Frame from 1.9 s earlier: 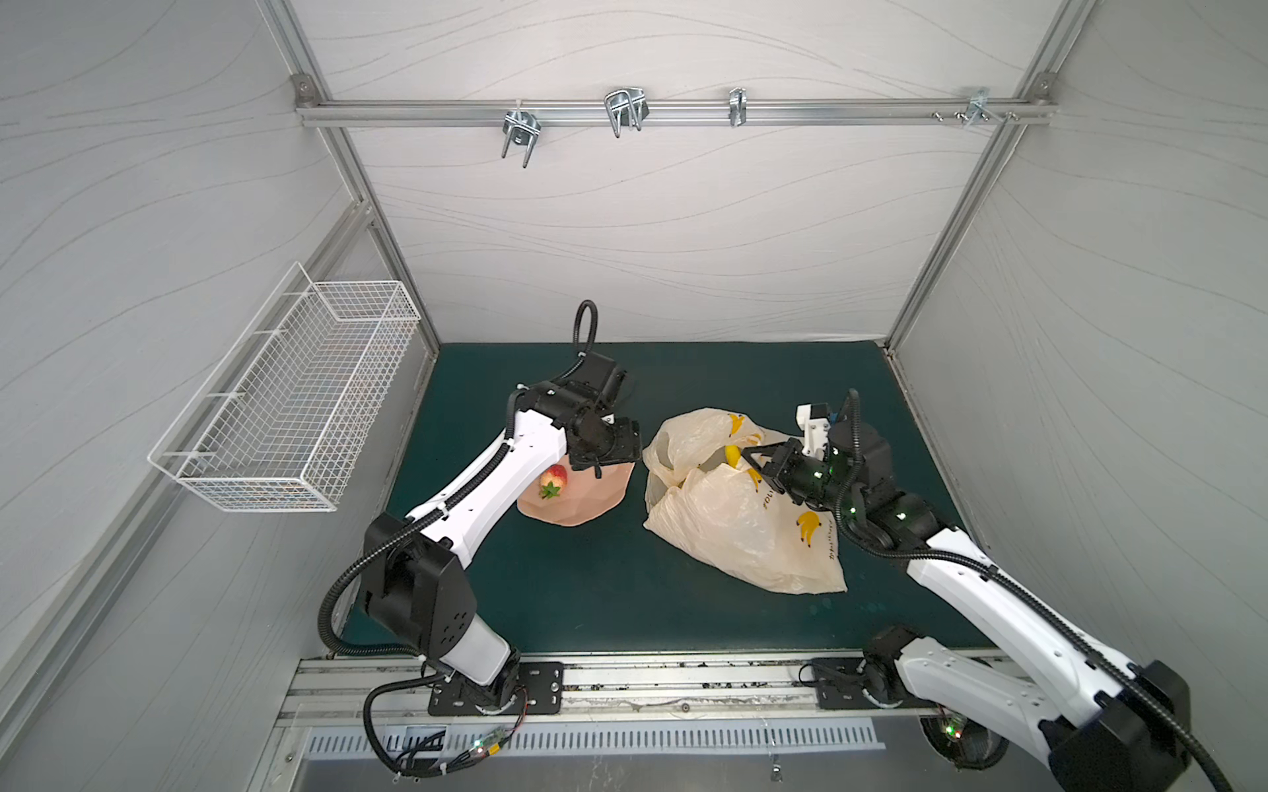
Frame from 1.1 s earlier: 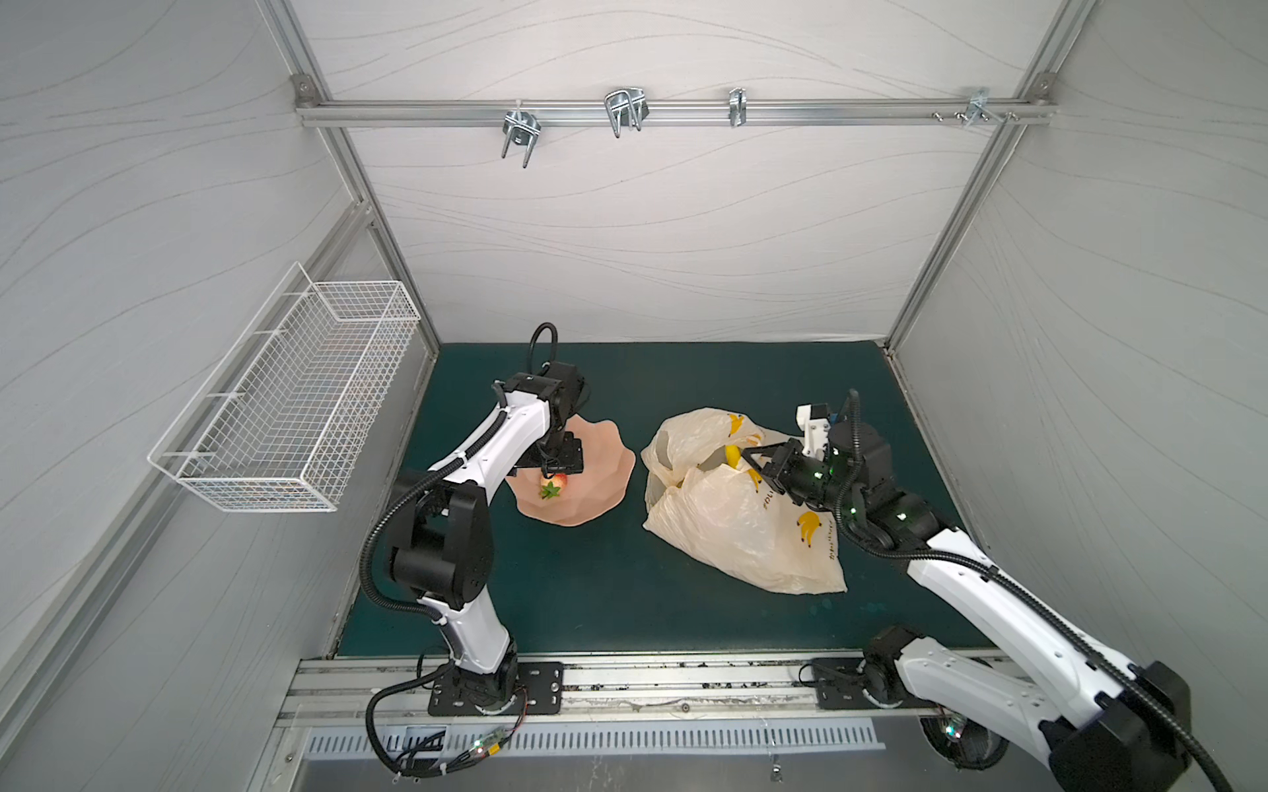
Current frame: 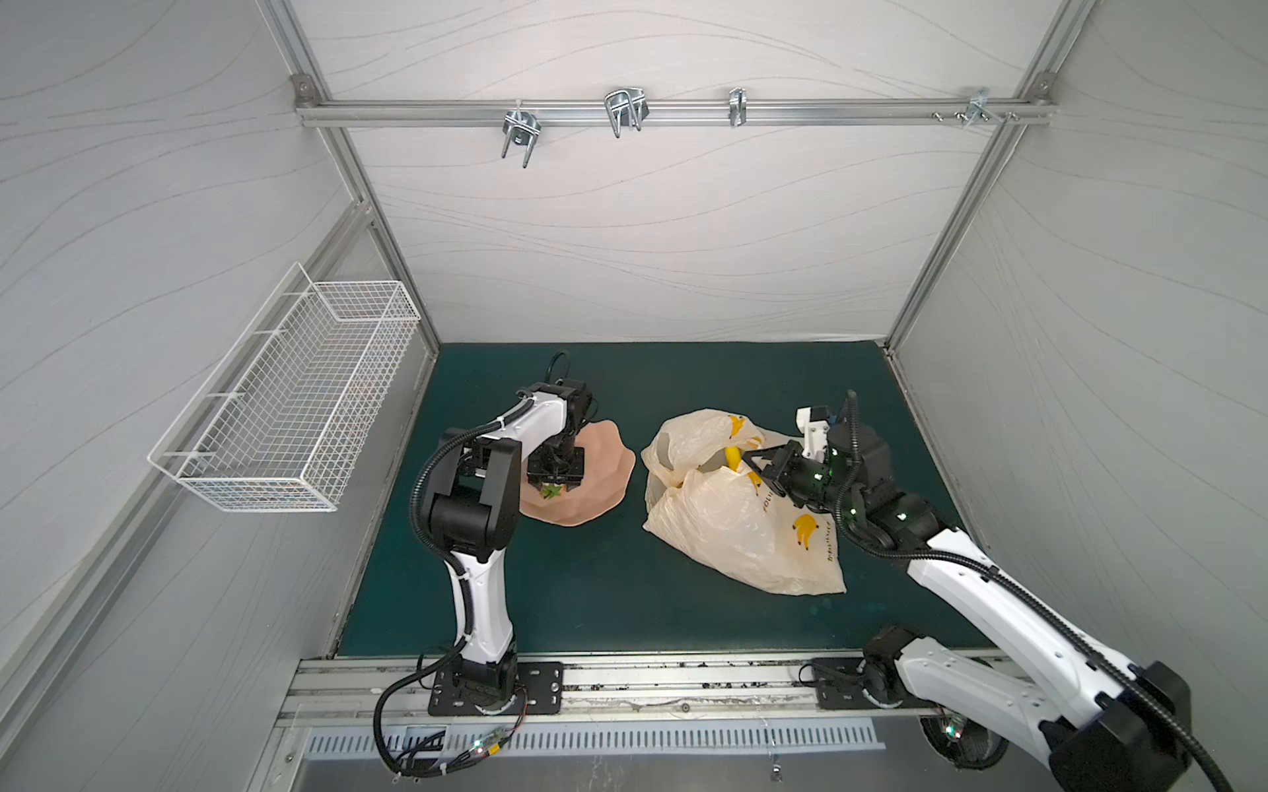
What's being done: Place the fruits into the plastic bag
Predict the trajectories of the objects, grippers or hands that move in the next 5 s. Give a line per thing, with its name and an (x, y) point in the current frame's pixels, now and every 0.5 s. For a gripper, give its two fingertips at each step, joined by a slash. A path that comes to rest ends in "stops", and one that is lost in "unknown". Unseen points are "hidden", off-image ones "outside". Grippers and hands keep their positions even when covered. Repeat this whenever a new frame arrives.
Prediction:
red strawberry: (553, 481) (555, 477) (578, 422) (613, 425) (641, 445) (668, 469) (693, 477) hidden hidden hidden hidden
robot's left gripper: (542, 486)/(566, 488) (547, 481)/(566, 482) (582, 427)/(600, 423) (616, 432)/(629, 424) (637, 479)/(650, 472) (663, 485)/(676, 479) (708, 499)/(722, 495) (729, 499)/(746, 497) (716, 504)/(737, 504) (704, 490)/(739, 491) (662, 439)/(703, 443)

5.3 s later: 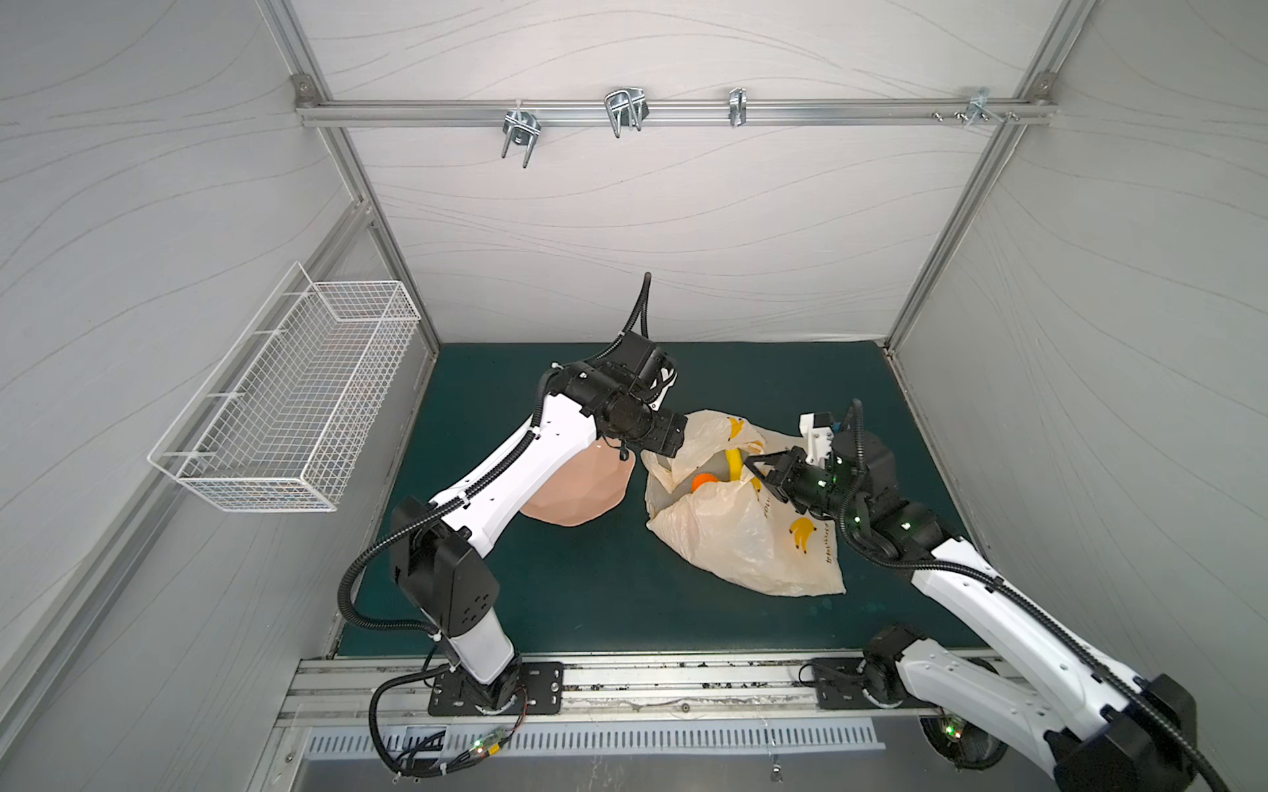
cream plastic bag: (743, 505) (743, 505) (743, 505) (743, 505) (743, 505) (740, 501) (737, 501) (736, 502) (735, 503) (732, 501) (722, 488)
yellow banana: (735, 469) (735, 472) (735, 473) (735, 473) (735, 473) (731, 470) (729, 467) hidden hidden hidden (693, 467)
robot's left gripper: (644, 427)/(684, 441) (653, 446)/(685, 461) (668, 469)/(700, 482) (663, 465)/(693, 475) (681, 454)/(681, 454) (682, 429)/(682, 429) (684, 430)/(684, 430) (676, 435)/(677, 435) (669, 436)/(669, 436) (664, 436)/(664, 436) (659, 422)/(659, 422)
robot's right gripper: (747, 461)/(747, 461) (756, 469)/(756, 469) (759, 475)/(759, 475) (761, 478)/(761, 478) (766, 486)/(766, 486) (781, 508)/(785, 511) (792, 474)/(817, 485) (685, 511)/(715, 508) (676, 513)/(709, 503) (685, 520)/(711, 506) (699, 514)/(699, 514)

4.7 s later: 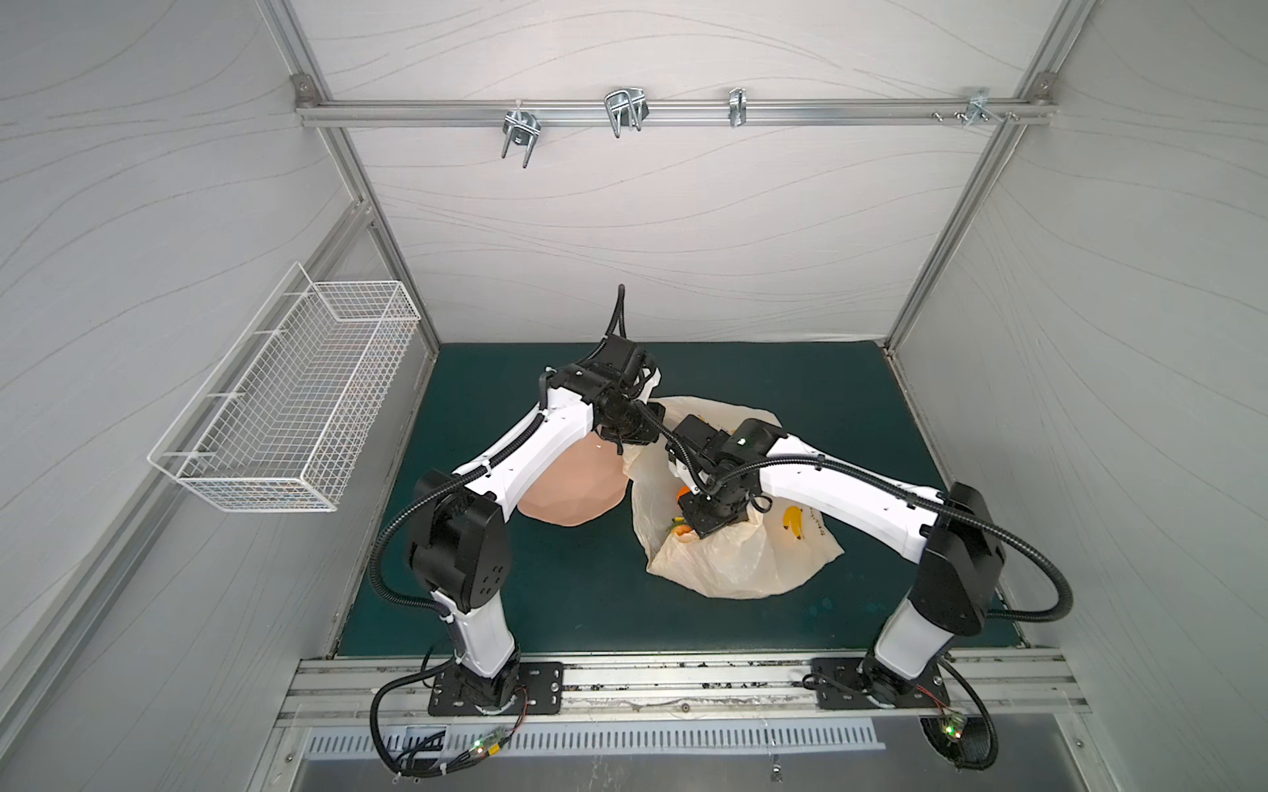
cream plastic bag: (731, 501) (713, 477) (695, 426) (684, 385) (667, 400) (656, 402) stops
orange fruit: (688, 497) (685, 489) hidden (647, 393) (633, 411) (637, 420) stops
yellow banana: hidden (693, 467) hidden (651, 387) (636, 405) stops
robot's left gripper: (659, 434)/(659, 434) (658, 400)/(658, 400) (648, 333)/(649, 333) (647, 283)/(647, 283) (627, 306)/(627, 306) (590, 313)/(616, 277) (506, 300)/(541, 266) (457, 402)/(508, 384) (467, 453)/(516, 443) (484, 464)/(531, 458) (497, 457)/(542, 454)
robot's right gripper: (698, 528)/(701, 526) (694, 481)/(694, 481) (760, 378)/(760, 378) (761, 350)/(761, 350) (742, 395)/(742, 395) (732, 392)/(765, 392) (772, 363)/(815, 366) (825, 373)/(870, 383) (831, 412)/(876, 421) (821, 446)/(866, 452) (813, 460)/(858, 462)

